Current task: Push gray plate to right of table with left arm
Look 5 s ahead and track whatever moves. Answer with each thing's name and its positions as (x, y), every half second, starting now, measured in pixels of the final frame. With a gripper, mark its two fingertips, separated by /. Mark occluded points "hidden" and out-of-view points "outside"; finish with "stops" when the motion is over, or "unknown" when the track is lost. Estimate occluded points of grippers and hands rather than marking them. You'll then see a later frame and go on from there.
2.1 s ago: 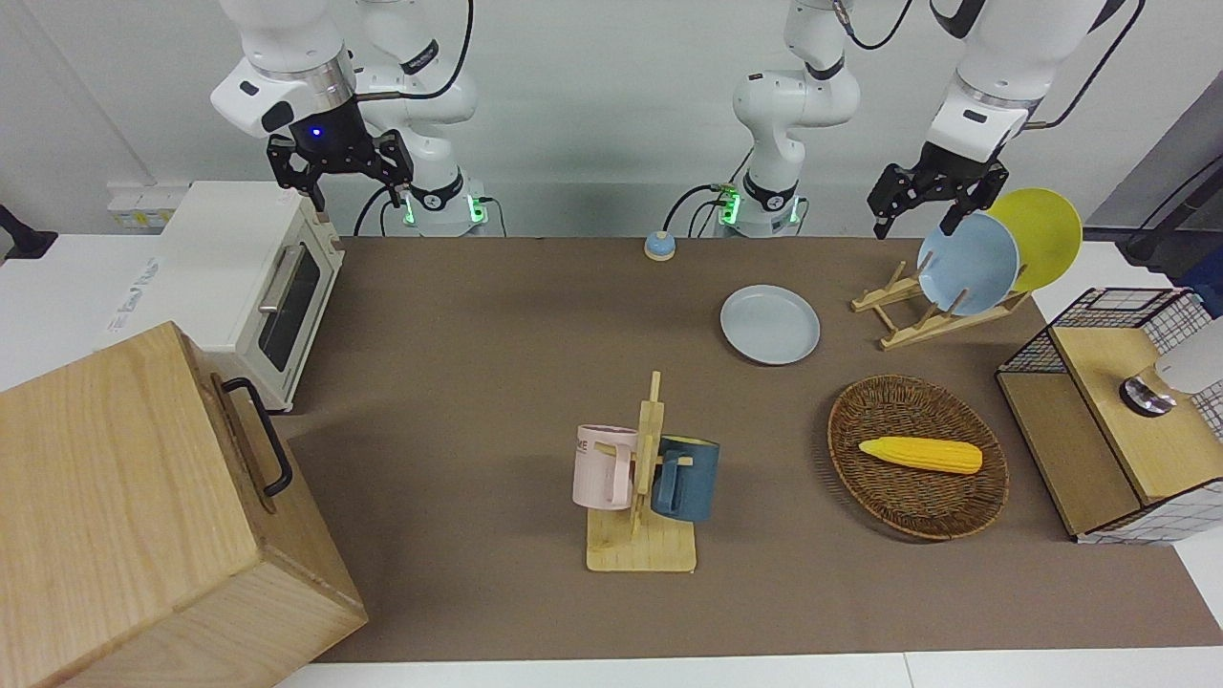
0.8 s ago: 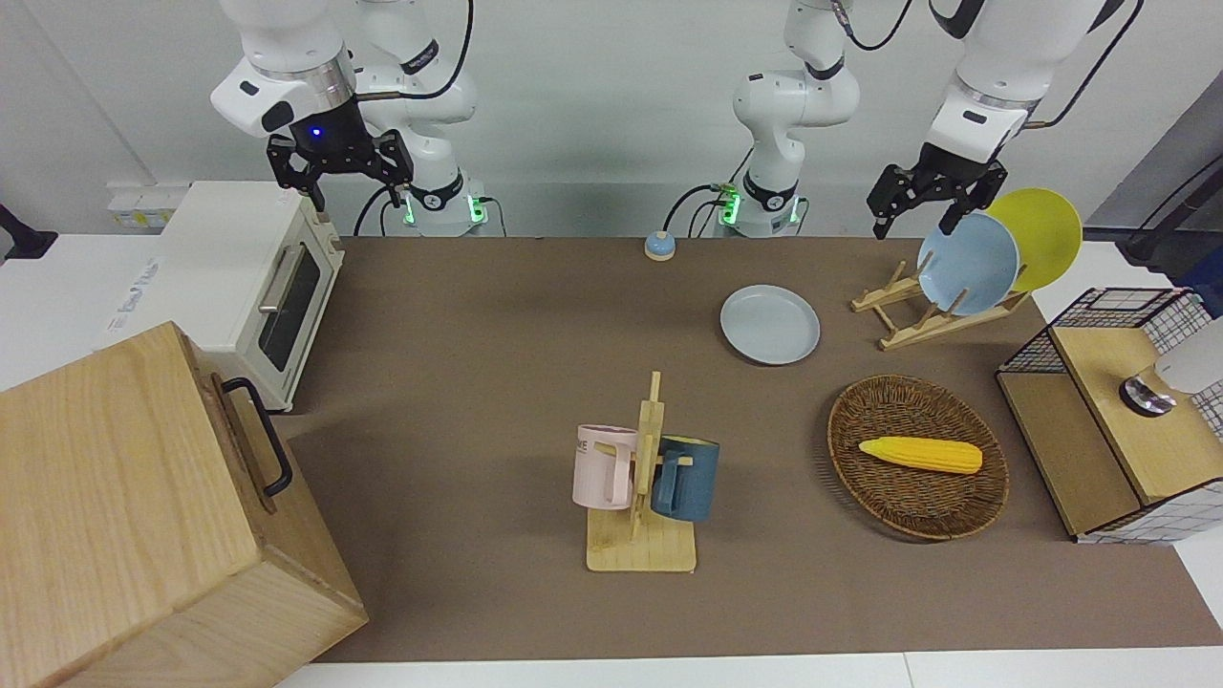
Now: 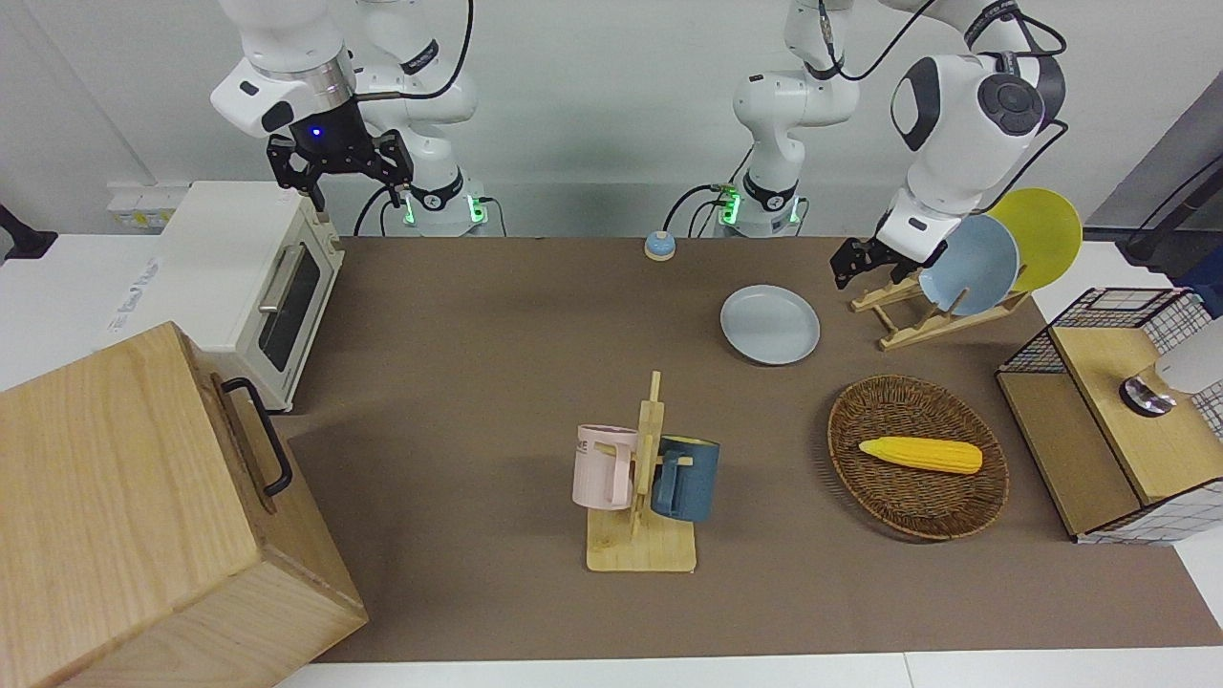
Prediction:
gray plate: (770, 325) (770, 325) (770, 325) (770, 325) (770, 325) (771, 325) (772, 325) (743, 326) (715, 327) (664, 321) (610, 315)
right gripper: (841, 287)/(894, 283) (821, 305)/(861, 299) (803, 317)/(841, 313) (799, 319)/(837, 315) (796, 321)/(833, 318) (796, 324)/(826, 320) (810, 327)/(814, 325) (782, 326)/(785, 324) (753, 325)/(757, 323) (704, 320)/(708, 319) (652, 315)/(655, 313)

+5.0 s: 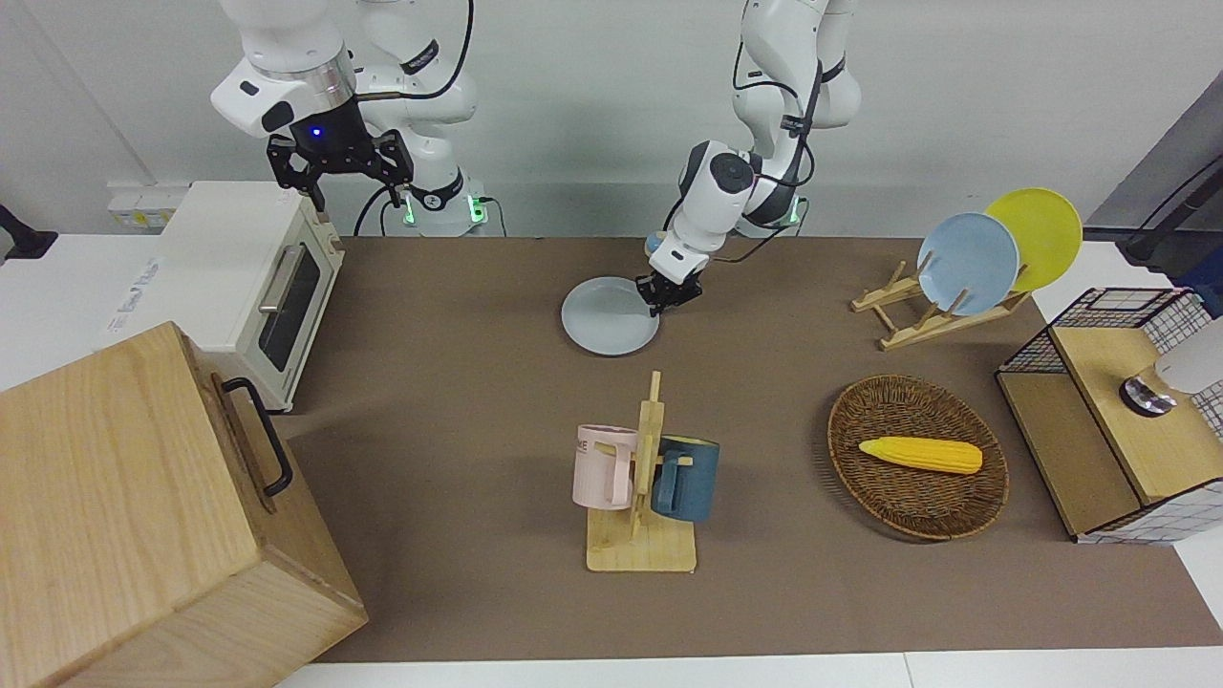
gray plate: (610, 315) (570, 320) (562, 323) (561, 324) (546, 328) (526, 333) stops
right gripper: (652, 315)/(655, 313) (612, 320)/(616, 318) (604, 323)/(608, 321) (601, 323)/(606, 321) (587, 327)/(592, 325) (567, 333)/(574, 331) (556, 331)/(589, 328) (560, 323)/(606, 323) (614, 321)/(663, 320) (681, 318)/(733, 316) (788, 304)/(844, 302)

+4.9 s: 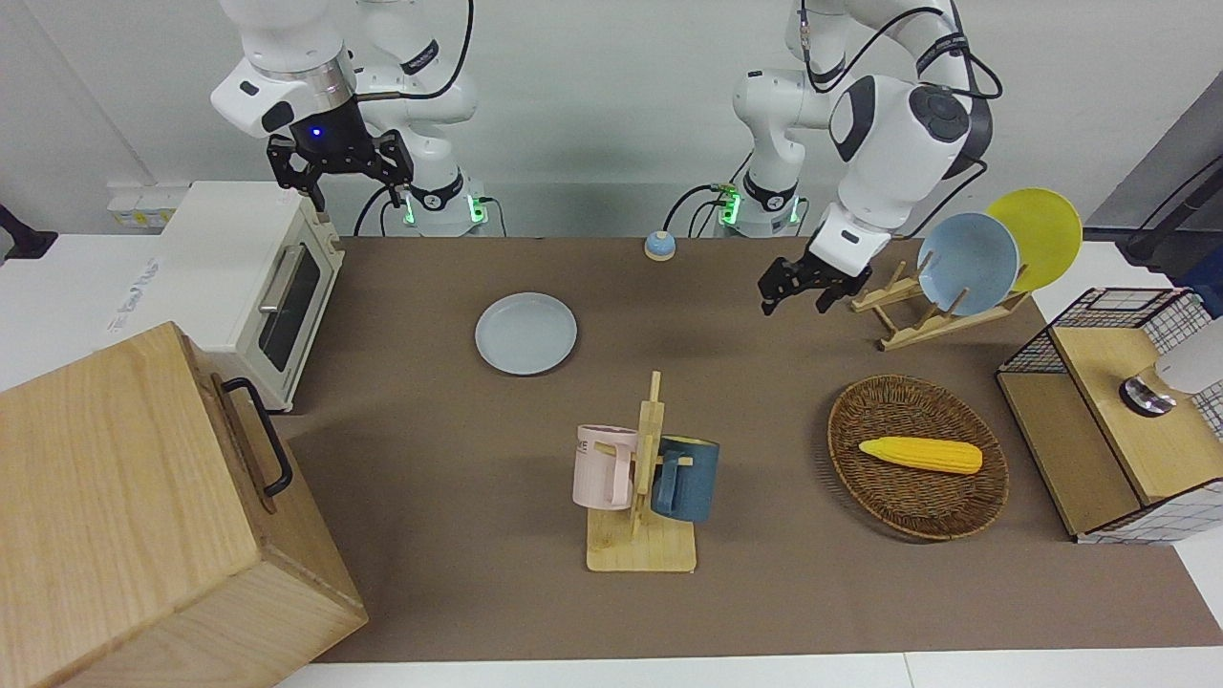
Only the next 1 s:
right gripper: (766, 313)/(820, 312) (849, 279)/(911, 277) (872, 254)/(937, 252)

